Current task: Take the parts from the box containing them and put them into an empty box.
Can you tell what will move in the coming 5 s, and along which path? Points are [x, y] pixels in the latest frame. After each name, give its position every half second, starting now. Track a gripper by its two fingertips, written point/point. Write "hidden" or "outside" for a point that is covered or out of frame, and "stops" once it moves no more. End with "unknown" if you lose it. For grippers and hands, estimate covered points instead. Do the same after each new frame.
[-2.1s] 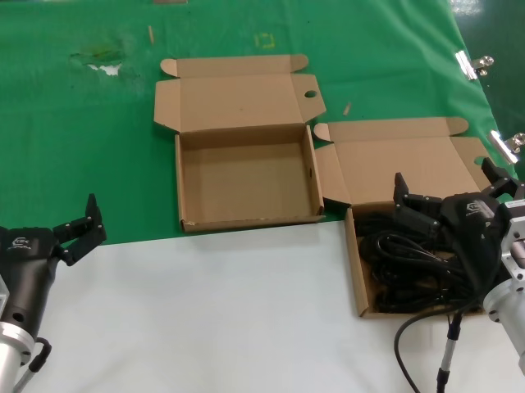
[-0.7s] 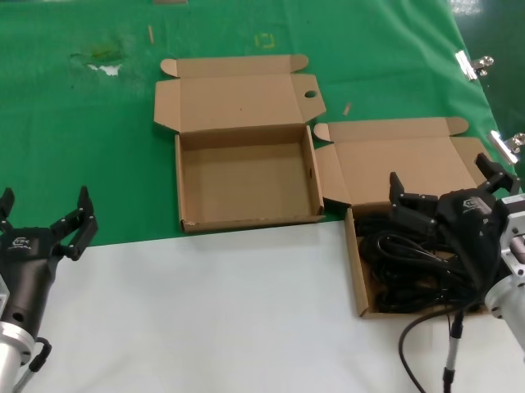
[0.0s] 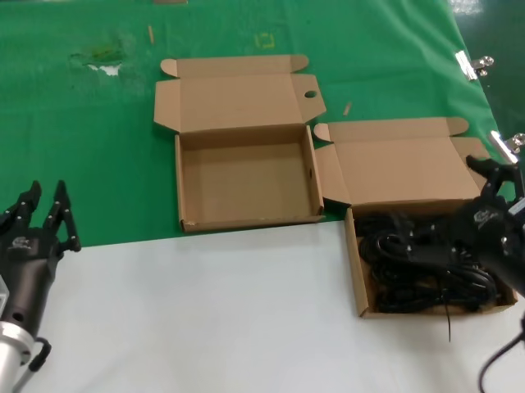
bundled black power cable: [435, 265] [435, 265] [435, 265] [435, 265] [435, 264] [435, 263] [435, 261] [432, 248] [410, 220] [377, 198] [380, 190]
robot's left gripper: [34, 183]/[61, 183] [44, 182]/[52, 182] stops
robot's right gripper: [396, 218]/[467, 163] [425, 258]/[476, 190] [444, 299]/[480, 225] [455, 311]/[488, 238] [459, 307]/[487, 246] [460, 295]/[479, 254] [461, 279]/[468, 264] [462, 258]/[465, 252] [442, 225]/[445, 218] [397, 205]/[400, 198] [410, 191]/[413, 184]

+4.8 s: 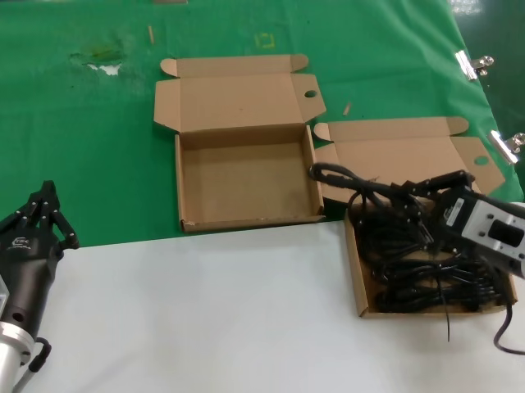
bundled black power cable: [366, 191] [400, 189] [386, 170] [329, 164] [273, 157] [254, 161] [248, 162] [252, 176] [255, 186] stops
robot's right gripper: [395, 195]/[398, 188] [434, 196]/[437, 188] [417, 180]/[421, 172] [353, 169]/[356, 161] [304, 166]/[307, 159] [279, 174]/[282, 167] [276, 173]/[279, 167] [276, 173]/[279, 167] [299, 152]/[311, 133] [322, 143]/[357, 104] [319, 152]/[367, 100]

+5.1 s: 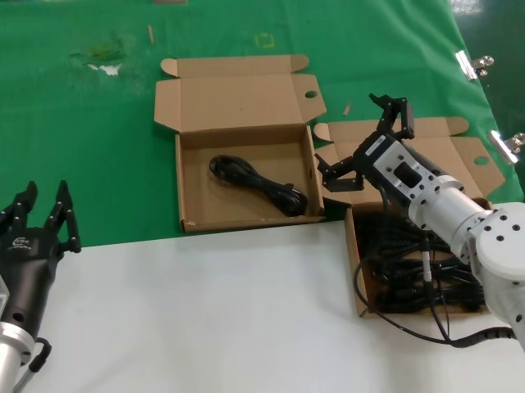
robot's left gripper: [39, 182]/[57, 182] [21, 186]/[72, 186] [3, 192]/[86, 191] outside/[90, 194] stops
robot's right gripper: [319, 153]/[368, 100] [318, 156]/[371, 99] [318, 156]/[371, 99] [318, 156]/[371, 99] [321, 158]/[378, 103] [330, 160]/[395, 113] [344, 163]/[416, 125] [362, 167]/[440, 138] [384, 171]/[466, 152] [395, 173]/[479, 159] [395, 173]/[479, 159]

